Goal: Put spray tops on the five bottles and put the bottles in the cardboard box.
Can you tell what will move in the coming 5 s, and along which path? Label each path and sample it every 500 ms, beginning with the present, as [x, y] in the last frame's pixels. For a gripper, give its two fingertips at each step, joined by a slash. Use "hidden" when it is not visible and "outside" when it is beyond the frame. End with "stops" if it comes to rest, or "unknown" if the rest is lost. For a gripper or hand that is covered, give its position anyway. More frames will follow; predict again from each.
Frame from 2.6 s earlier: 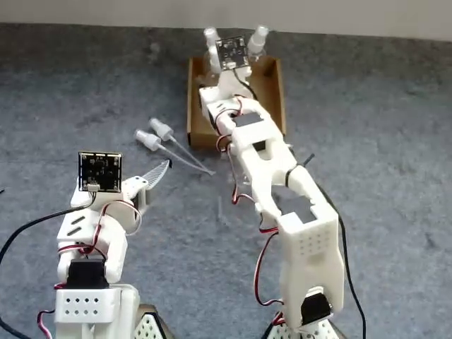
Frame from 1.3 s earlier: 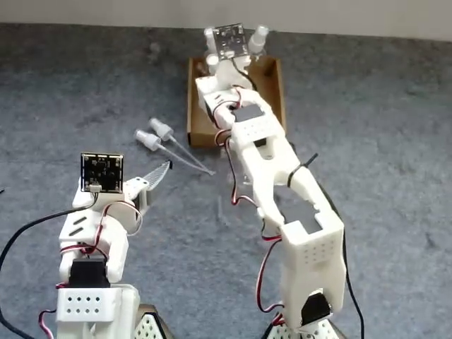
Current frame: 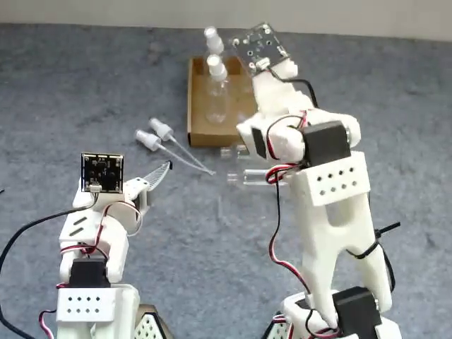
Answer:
clear plastic bottle: [263, 177] [261, 180] [258, 182] [258, 189] [269, 208] [270, 211] [272, 214] [273, 217] [274, 223] [267, 229] [258, 230]
left gripper: [117, 160]/[171, 162] [117, 161]/[171, 163] [117, 161]/[171, 163] [117, 162]/[171, 164] [117, 162]/[171, 164] [117, 162]/[171, 164] [117, 162]/[171, 164] [117, 162]/[170, 164] [114, 162]/[168, 164] [109, 157]/[158, 152] [115, 150]/[156, 137]
right gripper: [252, 143]/[288, 124] [254, 164]/[283, 142] [256, 184]/[278, 160] [260, 204]/[277, 179] [272, 219]/[288, 202] [269, 222]/[286, 206] [266, 225]/[285, 210] [264, 227]/[284, 213] [262, 227]/[283, 215] [250, 225]/[272, 212] [243, 230]/[264, 216]

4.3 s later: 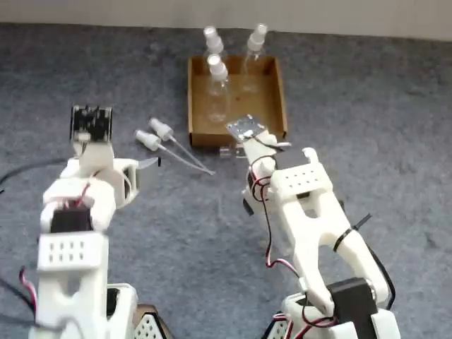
clear plastic bottle: [273, 229] [258, 230] [258, 231] [258, 232] [258, 232] [258, 232] [252, 225] [220, 217] [192, 212] [191, 213] [198, 203]
white spray top with tube: [165, 150] [165, 150] [166, 151] [148, 171] [134, 189] [132, 196] [119, 169] [114, 153] [113, 139] [137, 147] [171, 166]
left gripper: [106, 160]/[160, 160] [113, 151]/[157, 139] [119, 149]/[155, 135] [119, 152]/[147, 145] [121, 161]/[150, 166] [129, 180]/[148, 186] [117, 157]/[137, 162] [106, 134]/[129, 136] [97, 116]/[122, 115] [122, 127]/[147, 125] [157, 146]/[180, 149]
right gripper: [255, 222]/[277, 210] [244, 229]/[264, 215] [242, 231]/[264, 217] [242, 232]/[263, 218] [242, 232]/[263, 218] [242, 232]/[263, 218] [234, 227]/[256, 211] [196, 219]/[218, 201] [165, 214]/[187, 191] [165, 215]/[186, 190] [170, 201]/[194, 174]

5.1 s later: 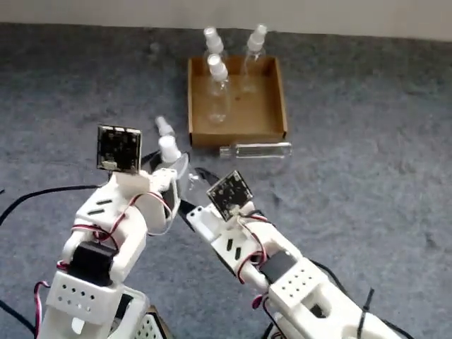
clear plastic bottle: [200, 200] [207, 200] [204, 202] [204, 202] [204, 202] [222, 193] [208, 138] [203, 147] [198, 150] [196, 157] [221, 130]
white spray top with tube: [178, 170] [193, 179] [191, 179] [191, 179] [191, 180] [215, 163] [203, 104] [201, 112] [206, 119] [209, 134] [228, 105]
left gripper: [164, 150]/[187, 154] [182, 159]/[204, 167] [160, 158]/[196, 166] [133, 138]/[171, 141] [143, 136]/[177, 140] [146, 150]/[180, 154] [156, 159]/[190, 163] [170, 171]/[206, 180] [179, 174]/[215, 186] [175, 173]/[210, 185] [156, 160]/[189, 167]
right gripper: [172, 197]/[196, 169] [183, 206]/[207, 173] [179, 199]/[207, 177] [179, 198]/[207, 177] [179, 198]/[207, 177] [201, 184]/[234, 167] [186, 121]/[223, 113] [182, 129]/[220, 125] [182, 131]/[220, 129] [187, 144]/[218, 147] [208, 115]/[239, 117]

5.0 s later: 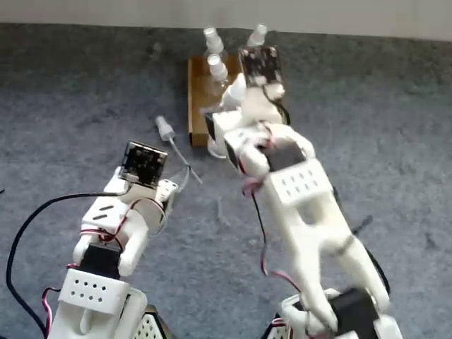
clear bottle with white spray top: [218, 90] [218, 88] [220, 82] [224, 76] [225, 76] [225, 76] [224, 77] [219, 79] [220, 77] [221, 76] hidden
clear plastic bottle: [221, 130] [218, 115] [221, 107] [225, 109] [224, 110] [223, 111] [223, 112] [224, 114] stops
white spray top with tube: [228, 105] [226, 90] [230, 82] hidden hidden hidden hidden hidden hidden hidden [229, 98]
left gripper: [156, 160]/[189, 167] [149, 155]/[183, 160] [145, 153]/[179, 157] stops
right gripper: [208, 115]/[239, 117] [202, 101]/[233, 103] [205, 93]/[236, 95] [208, 100]/[237, 100] [207, 102]/[237, 102] [206, 102]/[237, 102] [206, 103]/[239, 102] [207, 105]/[246, 102] [208, 107]/[249, 104] [210, 95]/[251, 91] [214, 85]/[255, 79]

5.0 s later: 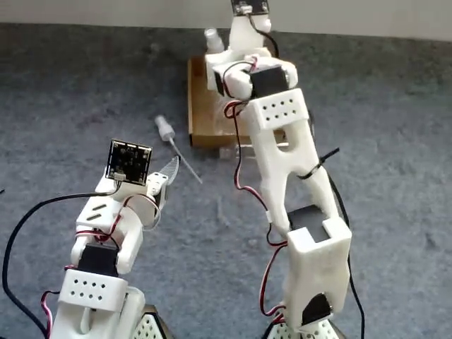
right gripper: [214, 85]/[255, 79] [235, 99]/[274, 89] [274, 127]/[308, 111] [272, 138]/[306, 126] [270, 150]/[303, 142] [272, 156]/[305, 148] [275, 158]/[310, 148] [257, 156]/[290, 145] [255, 156]/[288, 144] stops

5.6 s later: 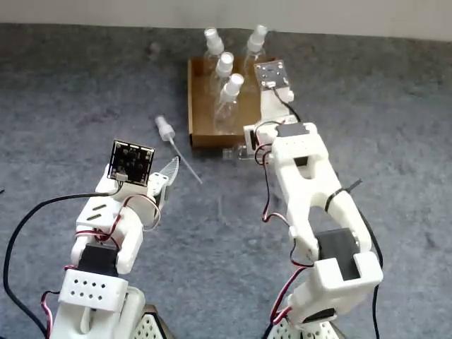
clear plastic bottle: [259, 152] [259, 152] [259, 152] [262, 170] [265, 184] [266, 185] [264, 187] [258, 188] [260, 196] [263, 207] [264, 208]
left gripper: [145, 153]/[179, 157] [145, 153]/[179, 157] [145, 153]/[179, 157] [145, 153]/[179, 157] [145, 153]/[179, 157] [145, 153]/[179, 158] [145, 153]/[179, 159] [145, 153]/[179, 159] [124, 156]/[159, 160] [97, 158]/[133, 162] [119, 127]/[153, 126]
right gripper: [254, 154]/[287, 147] [252, 143]/[285, 135] [251, 146]/[284, 139] [259, 163]/[291, 154] [273, 173]/[304, 160] [272, 189]/[286, 162] [268, 199]/[272, 171] [254, 199]/[268, 179] [252, 207]/[270, 190] [254, 217]/[275, 203] [254, 218]/[275, 204]

